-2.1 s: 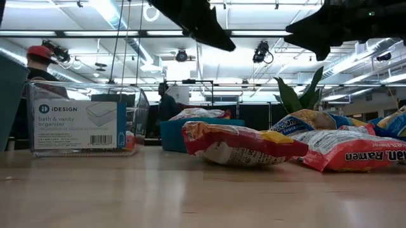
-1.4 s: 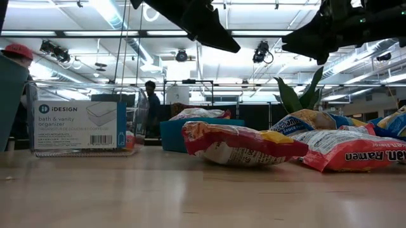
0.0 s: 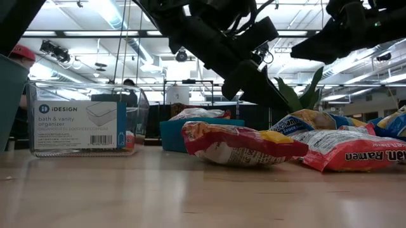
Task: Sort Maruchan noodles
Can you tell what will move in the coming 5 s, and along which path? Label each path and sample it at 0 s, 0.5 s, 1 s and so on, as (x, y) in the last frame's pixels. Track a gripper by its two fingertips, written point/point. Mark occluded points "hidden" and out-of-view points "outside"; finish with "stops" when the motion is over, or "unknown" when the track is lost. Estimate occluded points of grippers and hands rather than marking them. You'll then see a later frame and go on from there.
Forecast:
blue ramen packet: (315, 129) (317, 130) (314, 125) (277, 97) (189, 39) (56, 17) (8, 31) hidden hidden hidden hidden
robot's left gripper: (288, 102)/(290, 107) (287, 121)/(289, 127) (289, 121)/(289, 122) (265, 75)/(265, 76) (182, 17)/(181, 15) outside outside outside (119, 40)/(117, 30) (265, 90)/(265, 92) (295, 111)/(298, 115)
robot's right gripper: (292, 50)/(292, 54) (292, 48)/(291, 52) (292, 48)/(291, 52) (291, 49)/(293, 50) (290, 41)/(293, 41) (285, 37)/(288, 38) (284, 36)/(286, 37) (284, 35)/(286, 37) (284, 40)/(286, 43) (293, 48)/(295, 53) (303, 37)/(305, 42)

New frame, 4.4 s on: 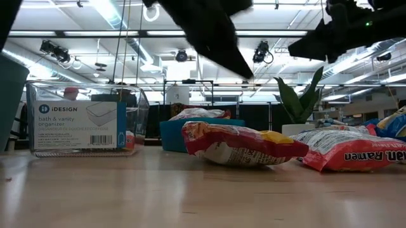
blue ramen packet: (325, 137) (325, 137) (325, 137) (325, 137) (313, 120) (255, 68) (145, 33) (53, 0) hidden hidden hidden
robot's left gripper: (252, 76)/(252, 76) (289, 108)/(292, 111) (305, 129)/(308, 135) (308, 136)/(309, 138) (298, 101)/(298, 101) (240, 33)/(240, 33) outside outside outside outside (69, 8)/outside
robot's right gripper: (289, 48)/(291, 53) (302, 37)/(303, 42) (307, 35)/(308, 39) (307, 34)/(308, 39) (307, 34)/(308, 39) (307, 29)/(309, 32) (303, 24)/(306, 26) (296, 23)/(299, 26) (293, 24)/(295, 27) (293, 23)/(296, 26) (290, 26)/(292, 30)

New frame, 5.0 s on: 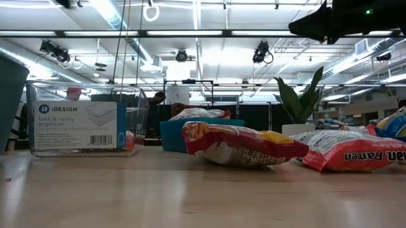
pink-orange ramen packet: (351, 149) (351, 149) (351, 149) (351, 149) (349, 147) (344, 139) (290, 120) (204, 94) (127, 83) (104, 114) (104, 118)
robot's left gripper: (69, 8)/outside (206, 59)/(207, 54) (254, 98)/(258, 95) (301, 106)/(312, 95) (299, 145)/(309, 143) (300, 146)/(303, 146) (270, 99)/(271, 98) (173, 64)/(172, 63) (116, 69)/(115, 69) (96, 99)/(92, 103) (180, 60)/(182, 60)
robot's right gripper: (290, 26)/(292, 30) (292, 29)/(292, 34) (297, 28)/(297, 33) stops

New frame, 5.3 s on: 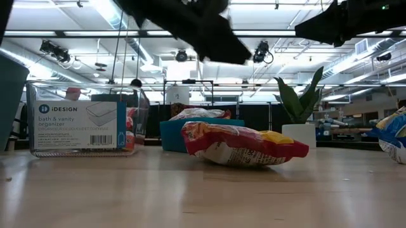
blue ramen packet: (403, 134) (403, 134) (403, 134) (403, 134) (403, 134) (403, 135) (401, 136) (378, 130) (355, 124) (282, 85) (173, 26)
robot's left gripper: (246, 61)/(251, 55) (315, 93)/(323, 88) (358, 81)/(373, 73) (373, 97)/(396, 89) (390, 97)/outside (396, 129)/outside (398, 141)/outside (396, 124)/(403, 126) (359, 107)/(361, 107) (274, 65)/(274, 64) outside

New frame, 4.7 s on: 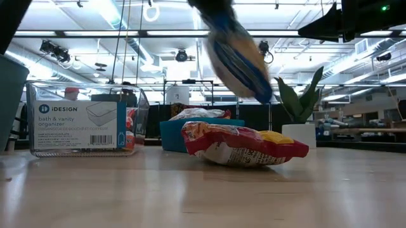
blue ramen packet: (239, 60) (128, 4) hidden hidden hidden hidden hidden hidden hidden hidden hidden
dark red ramen packet: (242, 144) (242, 144) (242, 144) (242, 144) (242, 144) (242, 144) (242, 144) (242, 144) (242, 144) (246, 146) (246, 137)
robot's left gripper: (235, 35)/(234, 33) outside outside outside outside outside (113, 38)/(109, 27) (204, 99)/(200, 98) (198, 109)/(171, 120) (216, 137)/(191, 151) (215, 125)/(210, 129)
robot's right gripper: (300, 32)/(302, 34) (297, 30)/(301, 31) (290, 29)/(293, 30) (285, 25)/(288, 28) (282, 29)/(285, 31) (282, 29)/(285, 31) (282, 26)/(284, 29) (281, 30)/(282, 33) (280, 36)/(282, 39) stops

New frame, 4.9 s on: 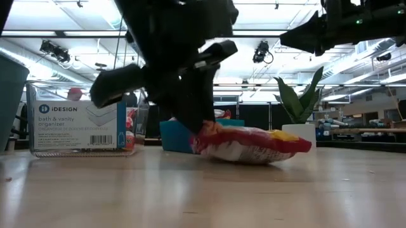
dark red ramen packet: (249, 144) (236, 108) (224, 83) (213, 102) (211, 108) (210, 111) (205, 116) (201, 117) stops
robot's left gripper: (215, 132)/(207, 138) (219, 88)/(218, 89) (210, 64)/(210, 65) (199, 97)/(199, 97) (198, 112)/(196, 114) (196, 91)/(193, 95) (213, 107)/(212, 111) (218, 64)/(219, 62) (184, 62)/(183, 56) (148, 50)/(147, 42) (126, 46)/(123, 40)
robot's right gripper: (281, 37)/(282, 41) (282, 36)/(282, 41) (282, 37)/(282, 41) (282, 40)/(283, 44) (282, 38)/(283, 42) (282, 39)/(283, 43) (282, 38)/(283, 42) (282, 38)/(283, 42) (293, 40)/(293, 45) (306, 40)/(305, 44) (307, 59)/(307, 62)

